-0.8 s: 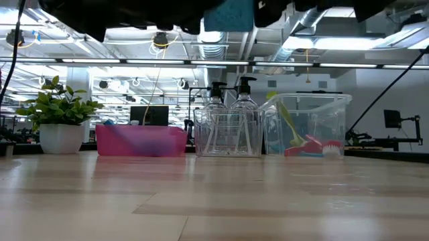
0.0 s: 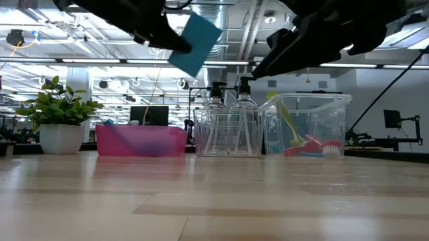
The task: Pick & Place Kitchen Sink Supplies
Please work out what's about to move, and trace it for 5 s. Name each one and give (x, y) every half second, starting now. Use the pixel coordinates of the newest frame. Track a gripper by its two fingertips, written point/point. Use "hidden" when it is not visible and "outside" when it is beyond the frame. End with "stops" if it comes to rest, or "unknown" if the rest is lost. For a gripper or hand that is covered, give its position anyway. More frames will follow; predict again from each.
blue sponge: (195, 44) (181, 84) (166, 125) hidden hidden hidden hidden hidden hidden hidden hidden
robot's left gripper: (190, 48)/(190, 48) (169, 63)/(171, 64) (155, 96)/(160, 97) (162, 72)/(166, 72) (133, 35)/(132, 30) (110, 30)/(107, 23) (111, 44)/(108, 38) (111, 66)/(108, 59) (110, 63)/(105, 56) (110, 63)/(105, 56) (110, 66)/(105, 60)
robot's right gripper: (266, 74)/(254, 77) (263, 74)/(254, 76) (263, 74)/(254, 76) (261, 61)/(253, 65) outside/(266, 4) outside outside (360, 2)/(349, 14) (362, 11)/(351, 23) (346, 50)/(338, 58) (344, 51)/(337, 59)

